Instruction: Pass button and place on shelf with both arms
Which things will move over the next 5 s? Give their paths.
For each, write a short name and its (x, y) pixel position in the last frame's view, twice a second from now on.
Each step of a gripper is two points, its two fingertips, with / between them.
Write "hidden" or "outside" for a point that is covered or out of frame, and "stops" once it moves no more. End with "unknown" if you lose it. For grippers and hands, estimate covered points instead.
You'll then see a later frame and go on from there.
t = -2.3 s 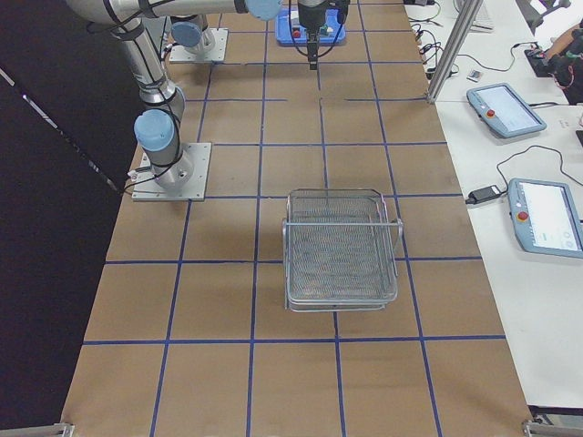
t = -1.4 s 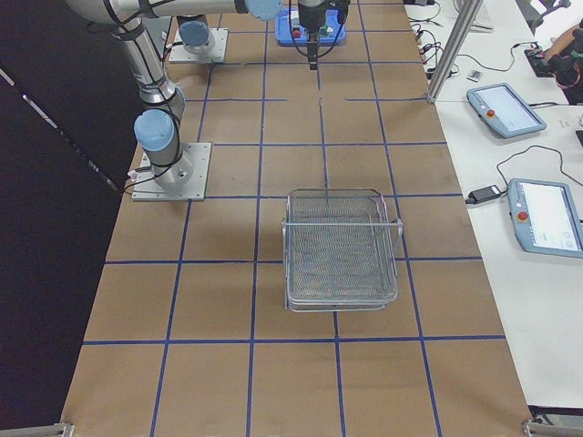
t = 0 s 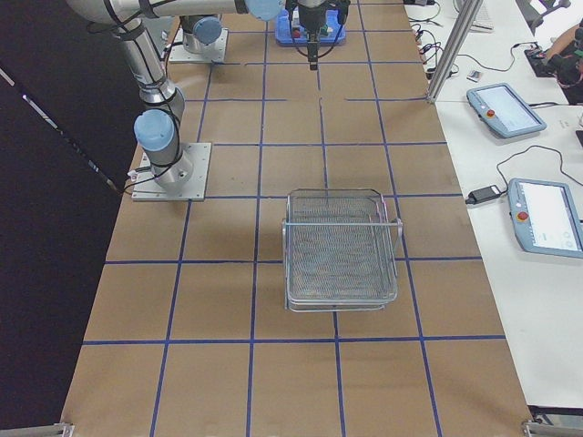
robot's left gripper: (303, 16)/(291, 19) (305, 21)/(290, 23) (303, 21)/(287, 22) (302, 24)/(286, 24) (304, 27)/(288, 27) (305, 26)/(288, 27) (303, 25)/(286, 26) (301, 27)/(285, 27) (299, 29)/(287, 30) (300, 26)/(292, 26) (309, 8)/(301, 9)
robot's right gripper: (315, 52)/(314, 70) (315, 52)/(314, 70) (315, 52)/(314, 70) (315, 53)/(314, 71) (316, 53)/(314, 71) (316, 50)/(314, 69) (319, 52)/(317, 74) (313, 70)/(313, 96) (308, 52)/(305, 81) (303, 25)/(304, 55) (306, 11)/(307, 41)

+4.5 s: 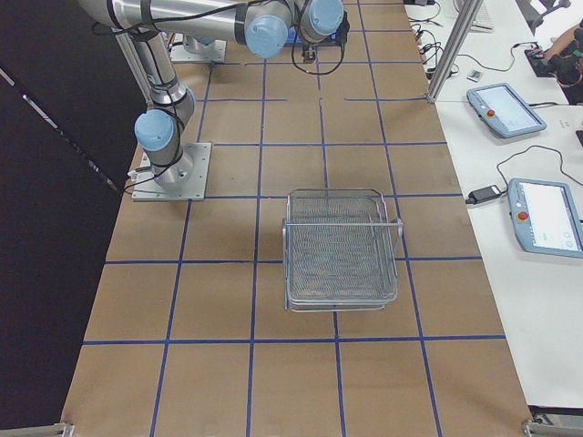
robot's left gripper: (300, 25)/(293, 26) (310, 7)/(301, 8) (310, 11)/(300, 12) (298, 22)/(288, 23) (299, 23)/(289, 24) (300, 26)/(290, 27) (300, 26)/(290, 27) (300, 26)/(289, 26) (299, 26)/(288, 26) (301, 25)/(287, 26) (304, 21)/(283, 22)
robot's right gripper: (303, 25)/(304, 54) (307, 10)/(308, 40) (308, 4)/(307, 35) (310, 8)/(306, 39) (307, 20)/(302, 49) (296, 22)/(292, 50) (294, 15)/(291, 43) (298, 16)/(296, 42) (295, 19)/(293, 33) stops

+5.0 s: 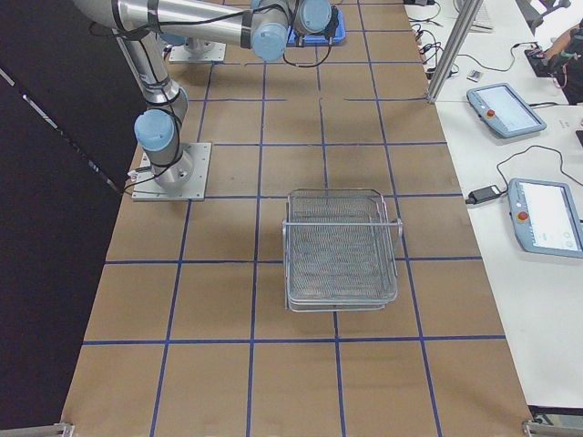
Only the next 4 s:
red push button: hidden hidden (327, 124) (333, 155) (341, 197) (340, 200) (339, 203) stops
robot's left gripper: (304, 21)/(283, 23) (306, 8)/(288, 9) outside outside outside outside outside outside outside
robot's right gripper: (297, 20)/(296, 33) (310, 47)/(310, 59) (323, 98)/(323, 107) (336, 152)/(335, 161) (340, 189)/(338, 199) (340, 191)/(337, 206) (344, 148)/(341, 170) (327, 75)/(330, 95) (315, 55)/(320, 74)

